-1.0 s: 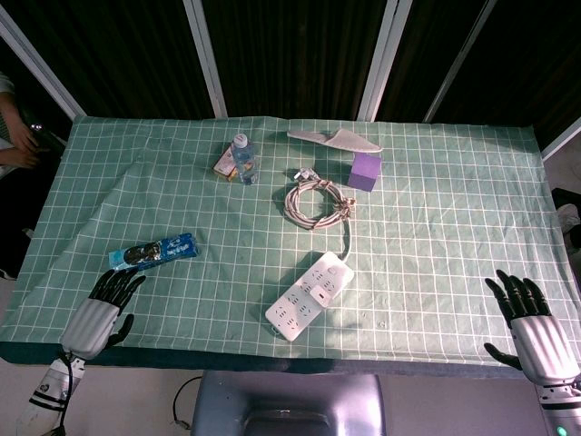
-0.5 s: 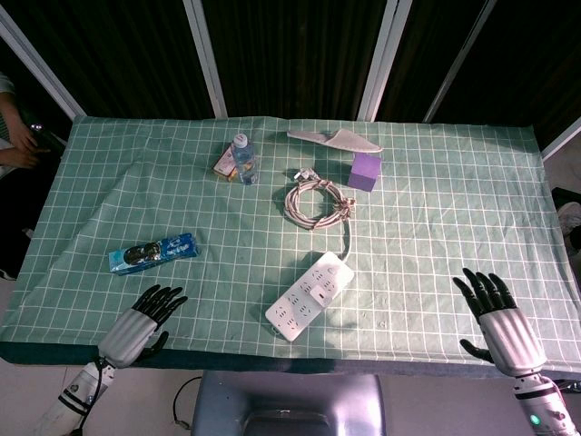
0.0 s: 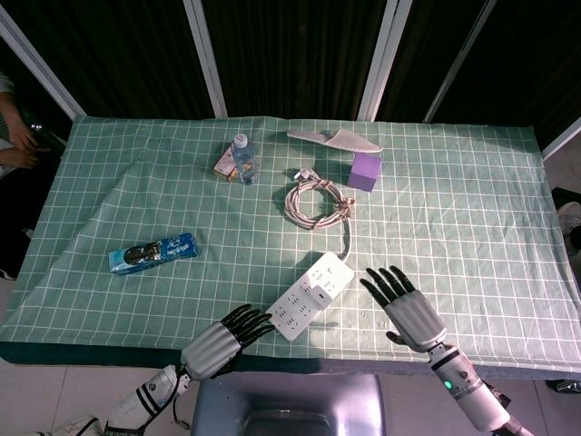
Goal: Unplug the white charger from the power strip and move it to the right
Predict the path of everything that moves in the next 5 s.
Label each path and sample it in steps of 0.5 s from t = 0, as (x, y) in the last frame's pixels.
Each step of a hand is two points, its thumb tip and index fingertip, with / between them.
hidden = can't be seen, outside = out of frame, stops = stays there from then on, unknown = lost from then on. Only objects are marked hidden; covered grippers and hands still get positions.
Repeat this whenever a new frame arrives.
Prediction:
left robot hand: (241, 351)/(275, 327) (263, 349)/(295, 325) (273, 349)/(303, 327) (274, 350)/(303, 330) (271, 350)/(300, 330) (268, 349)/(297, 329) (268, 349)/(296, 328) (269, 349)/(297, 328) (271, 350)/(299, 329) (269, 348)/(297, 328) (263, 341)/(291, 320)
right robot hand: (387, 333)/(360, 280) (362, 326)/(334, 275) (341, 317)/(312, 273) (324, 312)/(300, 278) (316, 310)/(295, 286) (314, 308)/(295, 288) (315, 306)/(296, 289) (315, 306)/(298, 288) (318, 309)/(302, 287) (347, 300)/(334, 277) (384, 295)/(372, 273)

